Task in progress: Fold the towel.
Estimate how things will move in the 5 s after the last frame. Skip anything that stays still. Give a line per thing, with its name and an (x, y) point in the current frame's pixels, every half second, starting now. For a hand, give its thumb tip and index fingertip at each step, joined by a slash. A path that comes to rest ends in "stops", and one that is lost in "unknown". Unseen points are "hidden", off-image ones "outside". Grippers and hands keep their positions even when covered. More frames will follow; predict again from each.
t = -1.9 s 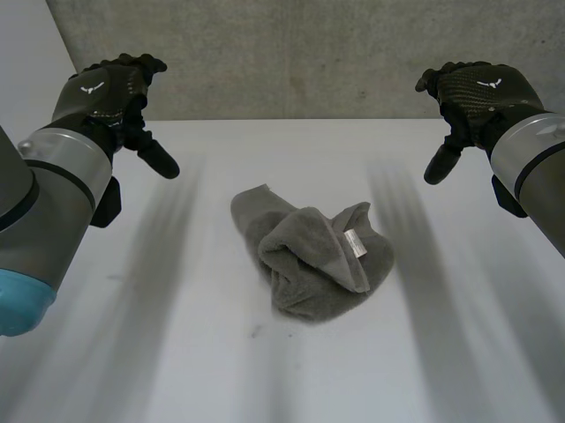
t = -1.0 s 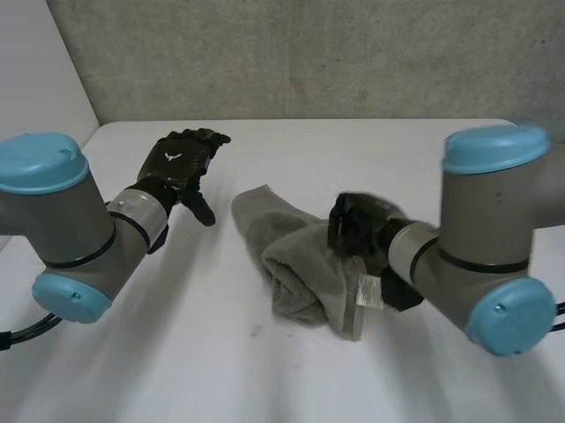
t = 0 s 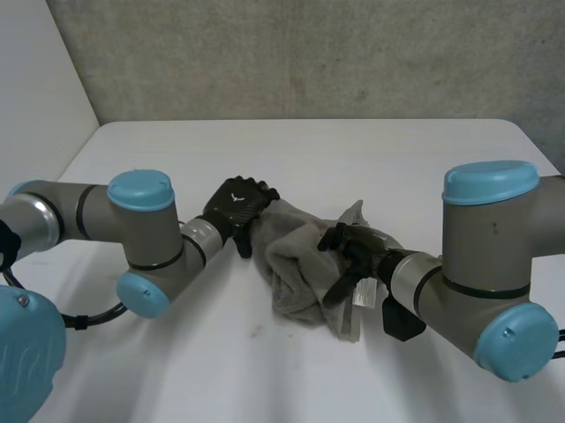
gray towel: (313, 256) (310, 220) (309, 207) (316, 291) (308, 292) (300, 293) (296, 289) (306, 262) (316, 235) (286, 164) (306, 229)
left five-fingered robot hand: (246, 254)/(276, 197) (212, 184)/(230, 148) (182, 165)/(192, 143) (165, 348)/(183, 310) (169, 352)/(191, 306) (173, 356)/(200, 302) (174, 344)/(203, 287) (163, 271)/(184, 227) (151, 198)/(165, 168) (151, 142)/(159, 116) (170, 264)/(179, 248)
right five-fingered robot hand: (328, 302)/(321, 247) (380, 216)/(368, 172) (421, 174)/(404, 142) (418, 313)/(395, 286) (427, 302)/(403, 271) (436, 291)/(411, 257) (445, 272)/(419, 237) (455, 220)/(430, 193) (465, 168)/(441, 148) (441, 137)/(423, 118) (395, 274)/(373, 254)

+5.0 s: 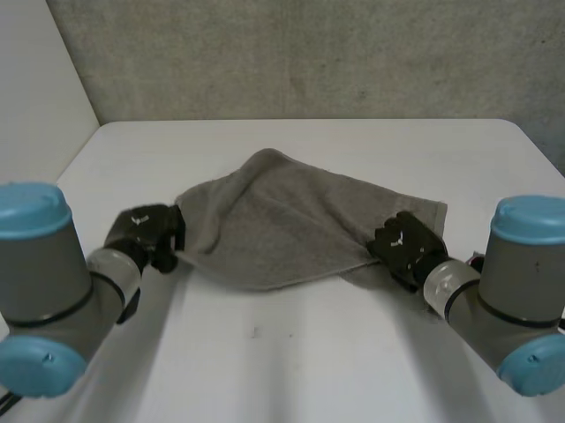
gray towel: (306, 229) (318, 237) (315, 237) (298, 252) (293, 253) (292, 251) (291, 248) (294, 242) (298, 235) (301, 228) (283, 111)
left five-fingered robot hand: (170, 264)/(179, 248) (169, 268)/(178, 249) (134, 234)/(141, 217) (114, 223)/(121, 205) (111, 225)/(119, 207) (113, 230)/(121, 213) (115, 236)/(124, 218) (118, 220)/(126, 202) (120, 200)/(129, 181) (123, 179)/(132, 160) (121, 95)/(126, 74)
right five-fingered robot hand: (395, 274)/(373, 254) (433, 298)/(419, 221) (455, 309)/(439, 243) (402, 354)/(373, 282) (394, 347)/(366, 286) (397, 326)/(374, 281) (401, 305)/(382, 277) (424, 263)/(406, 239) (453, 215)/(435, 194) (481, 167)/(463, 148) (457, 105)/(443, 84)

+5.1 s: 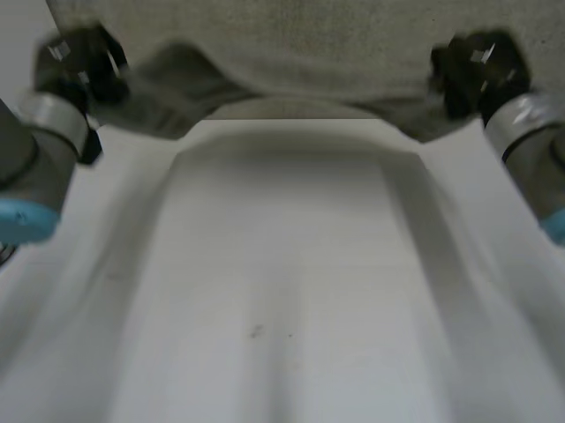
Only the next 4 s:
gray towel: (278, 94) (291, 226) (303, 258) (313, 245) (314, 244) (315, 245) (321, 246) (335, 247) (349, 249)
left five-fingered robot hand: (122, 93)/(125, 71) (112, 258)/(122, 240) (139, 236)/(149, 216) (171, 204)/(179, 186) (172, 195)/(179, 152) (166, 200)/(171, 119) (160, 226)/(164, 139) (159, 229)/(163, 143) (158, 233)/(161, 146)
right five-fingered robot hand: (451, 110)/(436, 89) (477, 246)/(456, 225) (467, 247)/(446, 224) (452, 227)/(437, 204) (470, 199)/(459, 152) (489, 202)/(476, 132) (470, 260)/(450, 206) (446, 230)/(424, 187) (422, 200)/(397, 167)

